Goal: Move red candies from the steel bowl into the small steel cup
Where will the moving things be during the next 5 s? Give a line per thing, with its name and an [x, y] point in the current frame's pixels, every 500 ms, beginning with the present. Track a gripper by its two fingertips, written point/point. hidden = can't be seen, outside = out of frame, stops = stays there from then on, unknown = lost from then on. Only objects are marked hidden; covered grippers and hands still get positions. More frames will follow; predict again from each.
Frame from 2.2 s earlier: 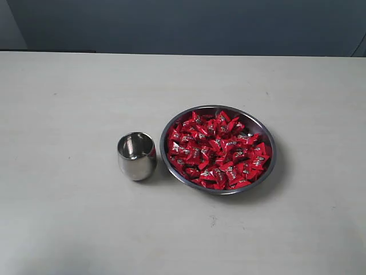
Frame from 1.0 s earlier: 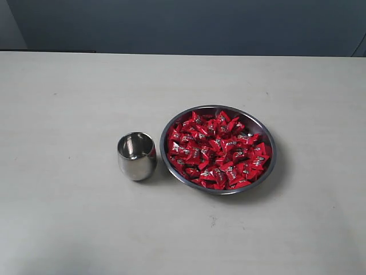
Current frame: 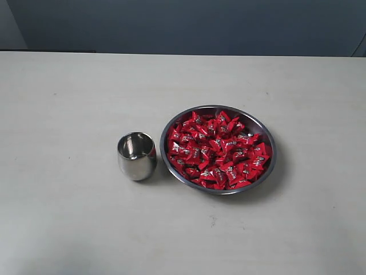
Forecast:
red wrapped candy: [224, 130] [224, 130] [224, 130] [224, 130] [224, 130] [224, 130] [224, 130] [223, 131] [222, 112] [190, 109] [147, 125]
robot's right gripper: outside outside [257, 66]/[257, 66] [226, 108]/[226, 108] [209, 115]/[215, 113] [201, 110]/[215, 106] [204, 129]/[218, 123] [219, 136]/[232, 128] [231, 121]/[233, 120] [197, 84]/[198, 84] [130, 129]/[132, 128]

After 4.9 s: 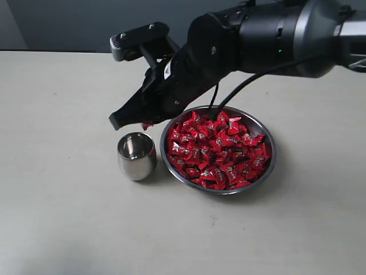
red wrapped candy: [148, 122] [146, 136] [145, 151] [144, 154] stops
robot's right gripper: [136, 120]/[138, 119] [123, 136]/[124, 136] [117, 146]/[132, 139] [120, 108]/[135, 100] [229, 87]/[243, 84] [230, 104]/[242, 101] [216, 96]/[228, 93] [209, 118]/[220, 117] [209, 121]/[220, 120] [209, 117]/[220, 117] [213, 112]/[224, 113]

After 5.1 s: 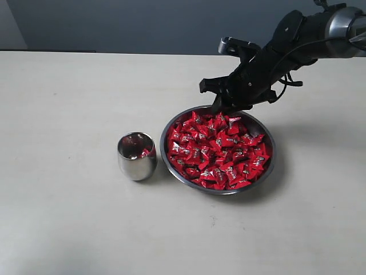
red wrapped candy: [212, 126] [212, 126] [211, 127] [209, 129] [210, 124] [213, 106] [198, 99] [156, 127] [133, 148] [136, 156] [136, 156]
robot's right gripper: [210, 111]/[220, 113] [211, 121]/[221, 122] [206, 125]/[216, 126] [202, 126]/[212, 127] [206, 127]/[207, 127] [216, 105]/[217, 105] [185, 91]/[185, 91] [128, 132]/[129, 132] [117, 141]/[135, 131] [130, 119]/[145, 112] [219, 72]/[235, 68]

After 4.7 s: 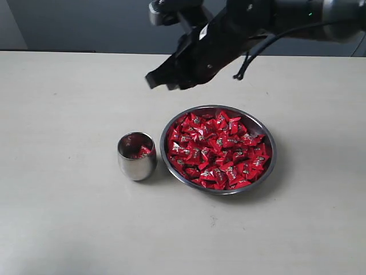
robot's right gripper: [168, 83]/[178, 80] [235, 82]/[251, 79] [245, 129]/[261, 126] [236, 140]/[250, 132] [235, 143]/[246, 132] [242, 144]/[247, 130] [236, 141]/[239, 126] [237, 149]/[239, 134] [236, 151]/[238, 136] [233, 150]/[236, 136] [228, 156]/[230, 141]

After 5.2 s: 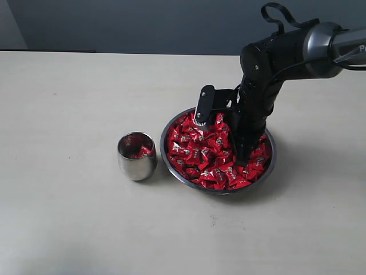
red wrapped candy: [238, 157] [238, 158] [238, 158] [240, 149] [241, 140] [216, 116] [199, 108] [159, 104] [134, 116] [133, 136] [136, 142]
robot's right gripper: [233, 156]/[235, 142] [235, 157]/[237, 143] [237, 153]/[237, 149] [238, 150]/[238, 150] [240, 133]/[241, 133] [218, 113]/[218, 113] [198, 110]/[198, 110] [165, 117]/[165, 117] [130, 126]/[130, 125] [130, 129]/[130, 129] [129, 132]/[132, 129]

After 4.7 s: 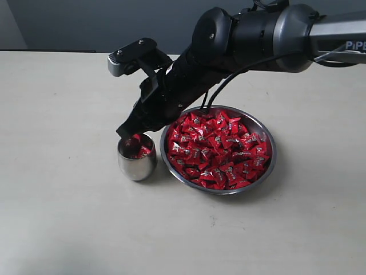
red wrapped candy: [133, 139] [138, 144] [142, 148] stops
robot's right gripper: [130, 129]/[130, 129] [124, 136]/[137, 126] [126, 124]/[134, 118] [164, 65]/[172, 62] [247, 61]/[257, 60] [248, 84]/[257, 84] [225, 111]/[233, 110] [217, 125]/[224, 123] [217, 133]/[229, 127] [219, 148]/[236, 138] [220, 157]/[237, 147]

